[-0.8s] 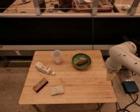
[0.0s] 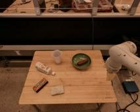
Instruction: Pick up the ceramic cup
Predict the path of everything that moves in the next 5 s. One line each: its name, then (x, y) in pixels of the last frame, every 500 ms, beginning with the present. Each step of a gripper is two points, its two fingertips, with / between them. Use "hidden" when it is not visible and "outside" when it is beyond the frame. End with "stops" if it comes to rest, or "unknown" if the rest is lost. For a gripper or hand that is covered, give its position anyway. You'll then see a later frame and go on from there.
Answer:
robot's right gripper: (108, 79)/(104, 66) (108, 79)/(104, 66) (108, 79)/(104, 66) (106, 71)/(101, 59) (96, 64)/(87, 53) (88, 63)/(78, 55) (87, 61)/(77, 55) (80, 55)/(72, 48) (75, 55)/(66, 48) (70, 55)/(62, 48) (68, 56)/(60, 48)

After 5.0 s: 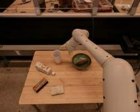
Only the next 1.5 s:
robot's right gripper: (68, 56)/(60, 48) (67, 57)/(59, 51) (65, 60)/(58, 54) (61, 58)/(60, 57)

